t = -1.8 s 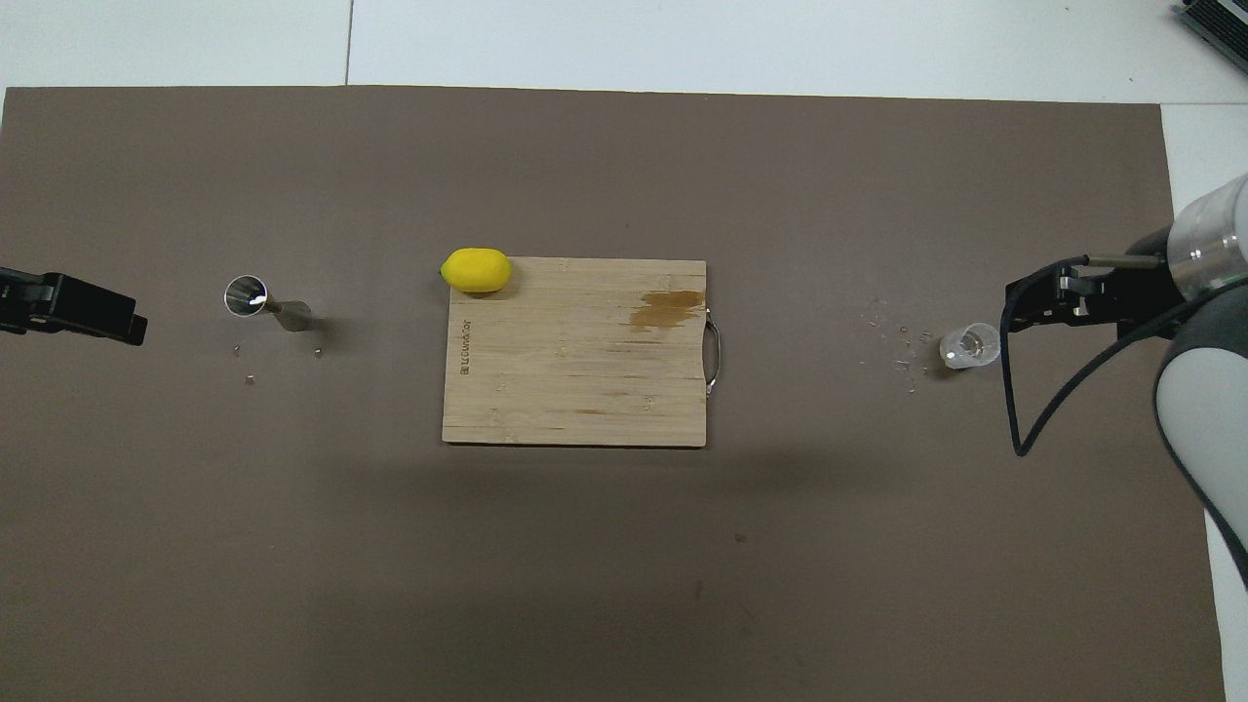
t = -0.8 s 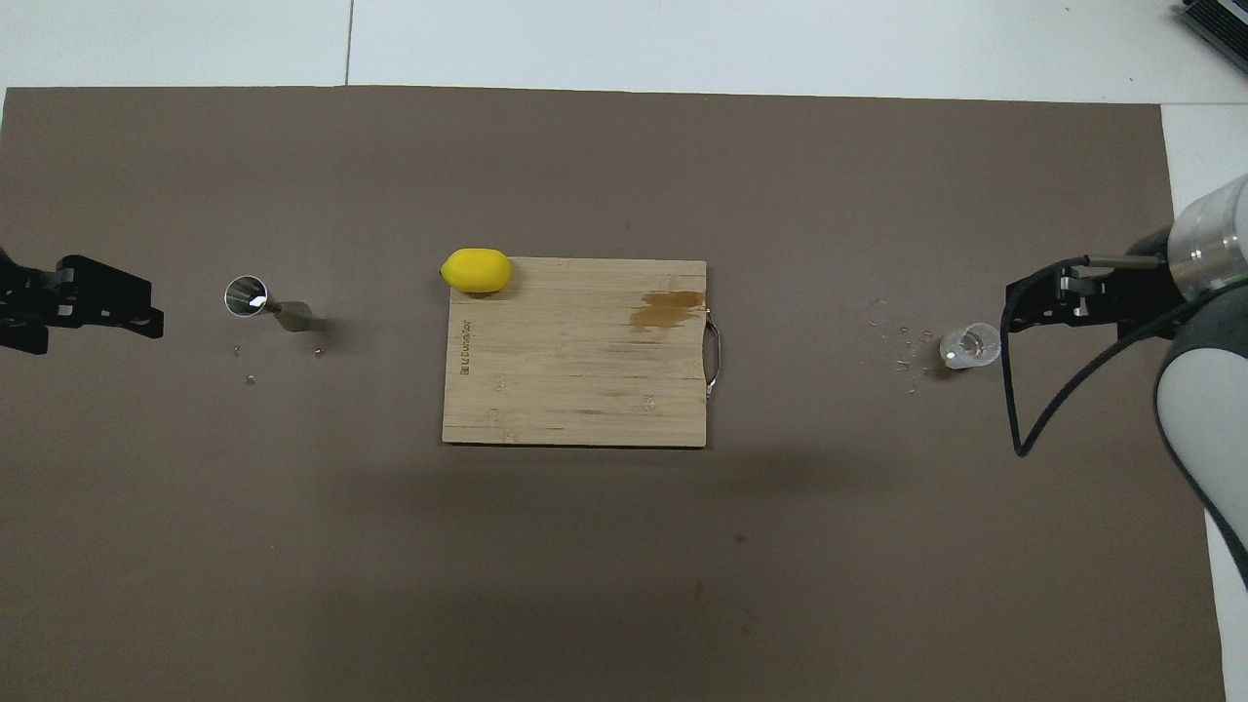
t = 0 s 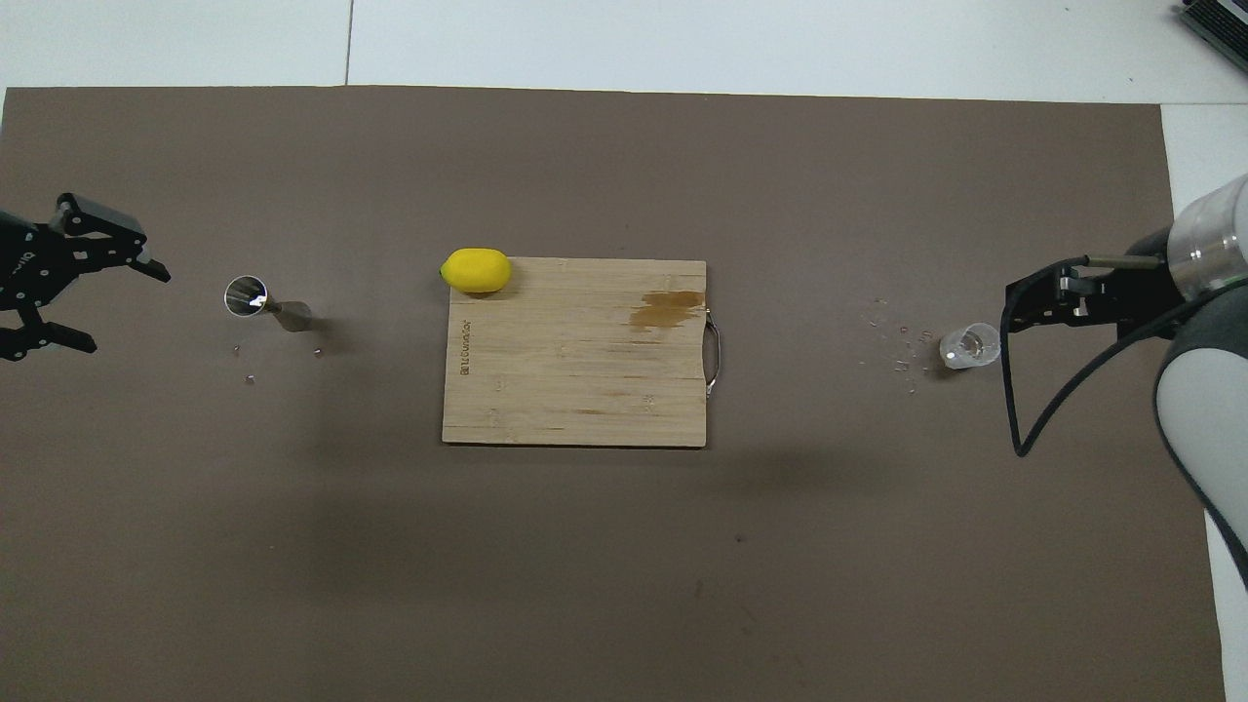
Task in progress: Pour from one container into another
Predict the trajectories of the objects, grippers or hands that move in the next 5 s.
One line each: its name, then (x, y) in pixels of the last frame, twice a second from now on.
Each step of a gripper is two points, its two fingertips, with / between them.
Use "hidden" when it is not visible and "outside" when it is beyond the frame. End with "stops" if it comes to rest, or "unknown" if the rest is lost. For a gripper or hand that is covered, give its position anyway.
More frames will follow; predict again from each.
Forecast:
metal jigger: (267, 304) (267, 304) (267, 304) (267, 304) (267, 304) (267, 304) (268, 305) (297, 305) (397, 284) (519, 283) (613, 287)
robot's left gripper: (151, 250)/(111, 331) (167, 277)/(163, 361) (180, 278)/(195, 352) (194, 272)/(216, 339) (224, 271)/(248, 335) (236, 273)/(261, 334) (249, 282)/(265, 320) (275, 283)/(285, 319) (383, 259)/(389, 299) (516, 257)/(526, 296) (621, 268)/(641, 303)
robot's right gripper: (1119, 330)/(1014, 320) (1119, 330)/(1015, 320) (1119, 330)/(1015, 320) (1118, 330)/(1014, 320) (1108, 332)/(1013, 315) (1087, 334)/(1005, 293) (1087, 324)/(1023, 266) (1065, 325)/(1022, 264) (1044, 330)/(1018, 266) (1027, 351)/(1010, 288) (1004, 369)/(984, 307)

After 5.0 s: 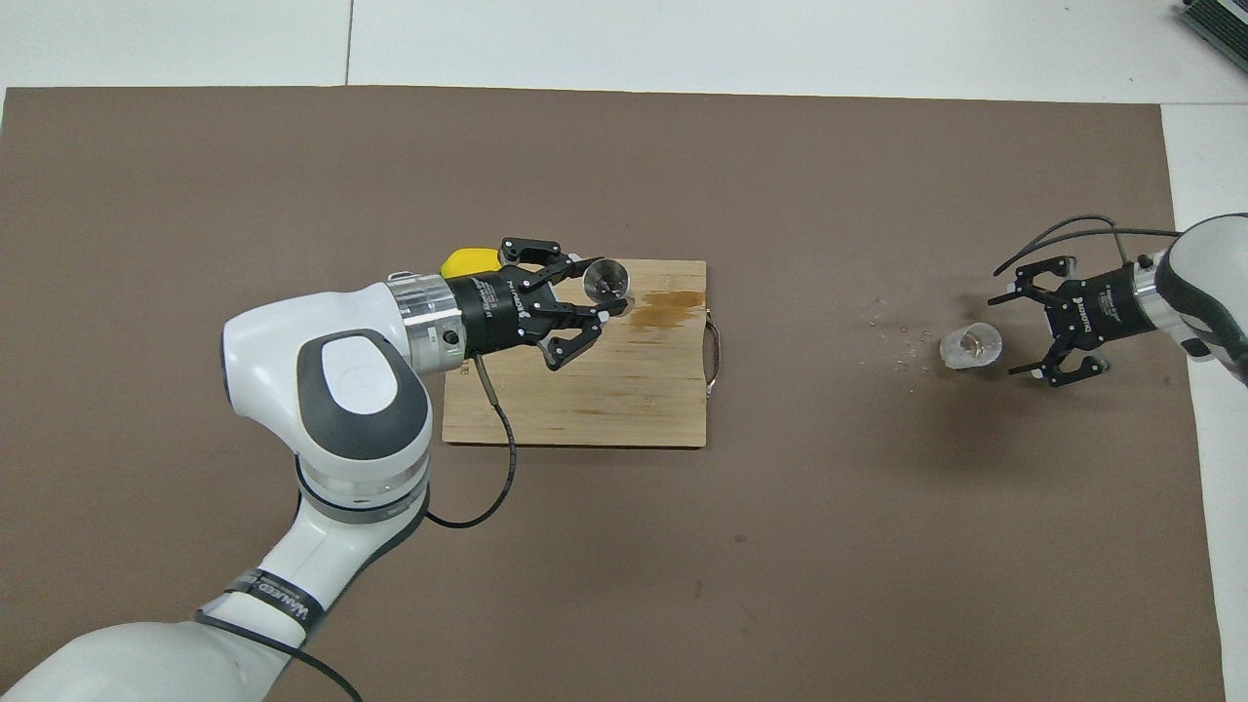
metal jigger: (610, 287) (642, 297) (660, 311) (669, 318) stops
small clear glass: (969, 347) (969, 347) (969, 347) (969, 347) (969, 349) (938, 326) (881, 301) (799, 282) (747, 284) (719, 285) (701, 297)
robot's left gripper: (616, 266)/(635, 301) (638, 277)/(659, 309) (654, 289)/(674, 321) (664, 298)/(685, 330) (653, 288)/(688, 342) (659, 266)/(701, 337) (578, 233)/(592, 319) (407, 192)/(390, 283) (255, 148)/(204, 227) (186, 222)/(92, 248) (159, 310)/(48, 312)
robot's right gripper: (1007, 368)/(986, 306) (985, 381)/(965, 317) (971, 387)/(952, 324) (966, 382)/(950, 330) (959, 368)/(951, 334) (947, 348)/(941, 312) (870, 327)/(864, 290) (799, 311)/(796, 273) (754, 312)/(751, 274) (736, 309)/(731, 269) (724, 320)/(716, 281)

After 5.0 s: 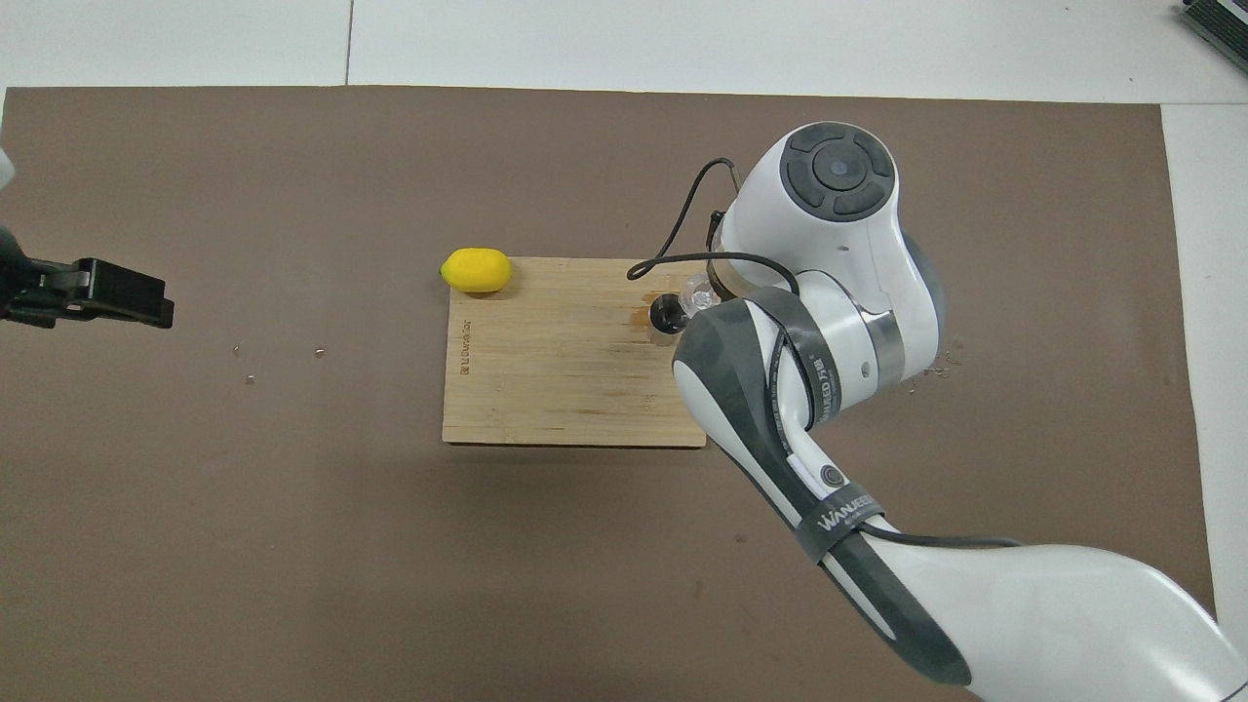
robot's left gripper: (160, 313)/(49, 314) (152, 327)/(42, 328) (146, 328)/(35, 329) (153, 348)/(44, 349) stops

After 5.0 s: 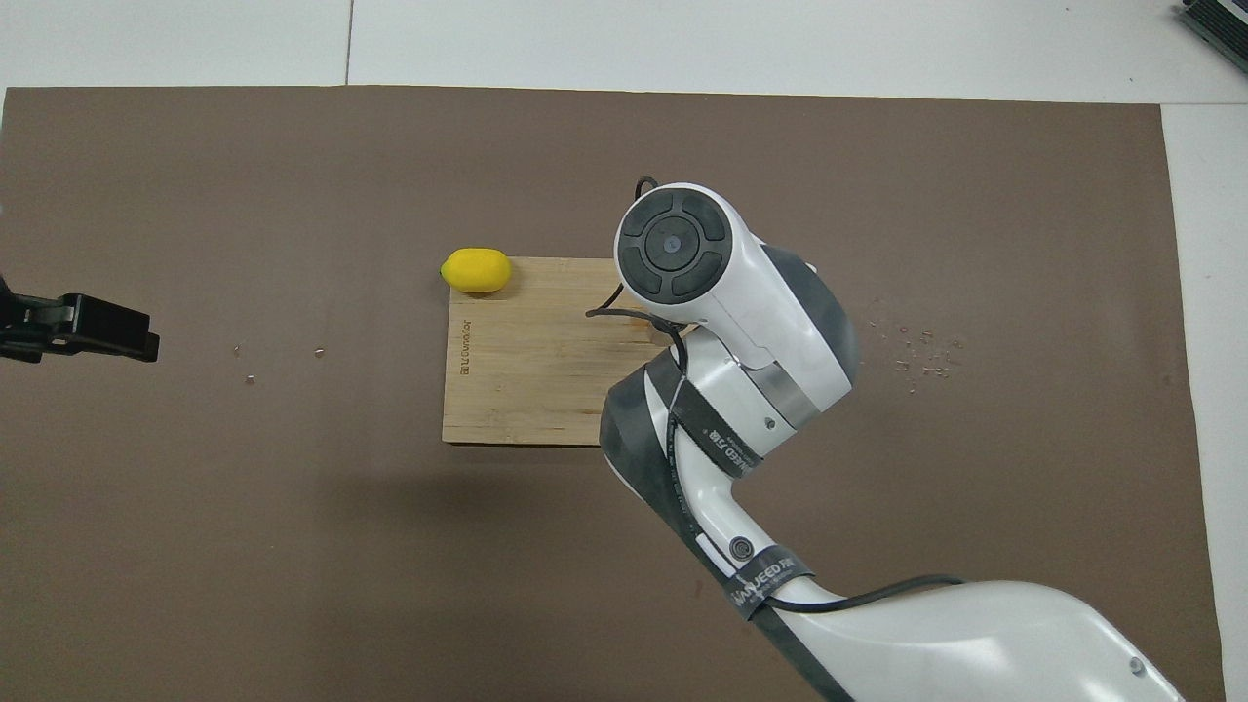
small clear glass: hidden hidden hidden (712, 273) (759, 265) (822, 296) (874, 325) (912, 340) (943, 345) (954, 344) (955, 343)
robot's right gripper: (727, 304)/(710, 266) (727, 304)/(710, 266) (723, 309)/(708, 270) (729, 301)/(718, 261) (770, 289)/(761, 251) (819, 319)/(812, 283) (866, 345)/(858, 310) (906, 362)/(898, 328) (935, 364)/(928, 329) (963, 377)/(949, 314) (1016, 387)/(978, 325)

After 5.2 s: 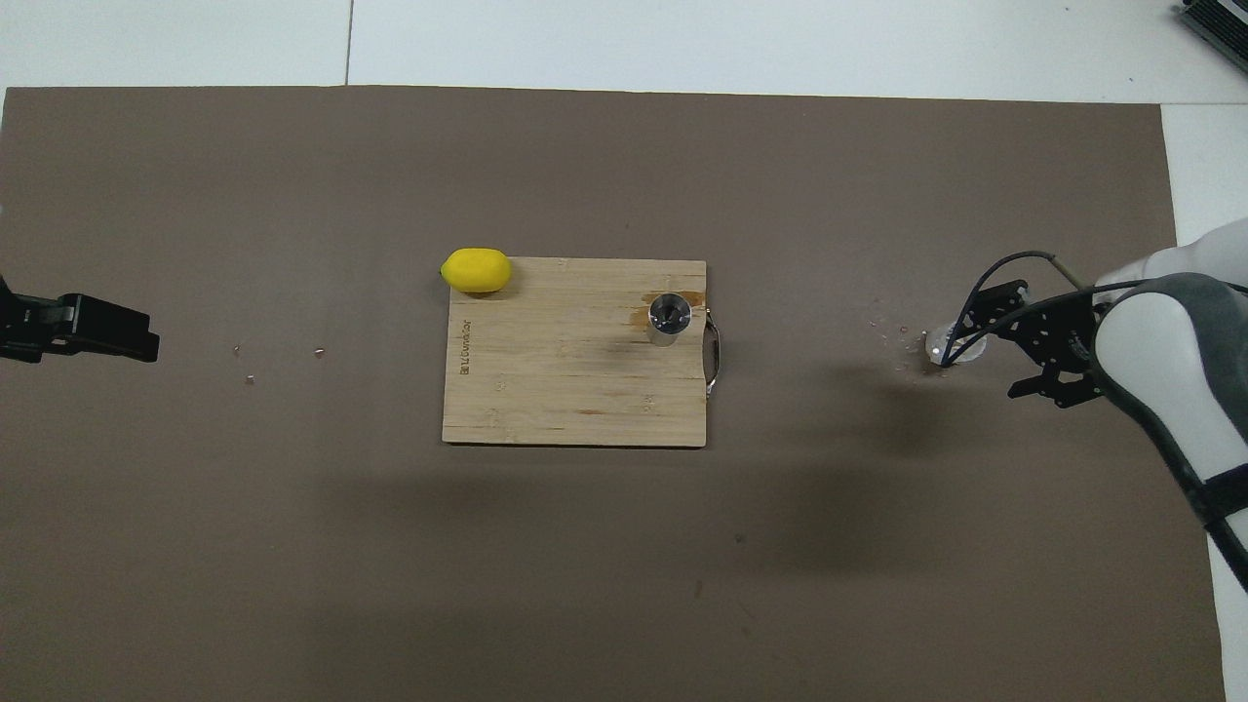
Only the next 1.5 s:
robot's right gripper: (1011, 388)/(960, 334) (1024, 368)/(946, 334) (1134, 332)/(1034, 303) (1170, 331)/(1062, 308)

